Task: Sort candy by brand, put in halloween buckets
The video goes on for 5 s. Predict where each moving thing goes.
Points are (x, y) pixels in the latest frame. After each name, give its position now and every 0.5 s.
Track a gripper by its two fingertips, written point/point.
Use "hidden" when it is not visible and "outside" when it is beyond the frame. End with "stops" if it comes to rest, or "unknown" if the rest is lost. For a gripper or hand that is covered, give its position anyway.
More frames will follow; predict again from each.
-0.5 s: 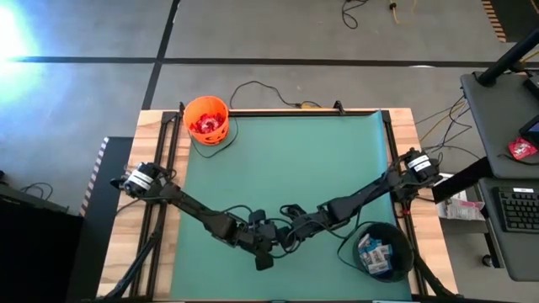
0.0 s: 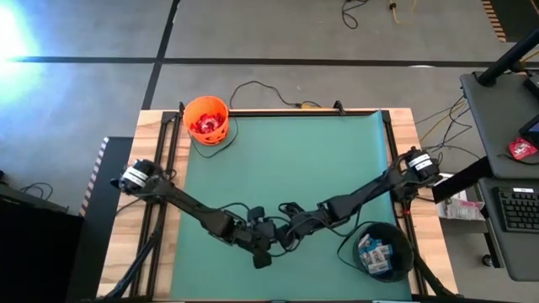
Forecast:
orange bucket with red candy: (206, 120) (206, 120) (206, 120) (206, 120) (202, 120) (196, 120) stops
black bucket with blue candy: (382, 252) (382, 252) (382, 252) (382, 252) (377, 252) (370, 252) (365, 252) stops
green table mat: (288, 210) (288, 210) (288, 210) (288, 210) (284, 210) (278, 210) stops
robot's left gripper: (279, 234)/(279, 239) (235, 197)/(239, 210) (208, 173)/(213, 184) (226, 188)/(231, 196) (212, 200)/(217, 207) (192, 200)/(199, 205) (233, 194)/(233, 200) (234, 164)/(236, 166) (236, 167)/(238, 170) (235, 167)/(237, 171) (216, 168)/(217, 172)
robot's right gripper: (277, 237)/(277, 236) (306, 231)/(307, 231) (386, 251)/(386, 251) (391, 253)/(396, 250) (361, 231)/(373, 224) (316, 206)/(322, 197) (286, 169)/(286, 169) (309, 139)/(309, 139) (354, 142)/(354, 142) (358, 151)/(358, 151) (342, 173)/(342, 172)

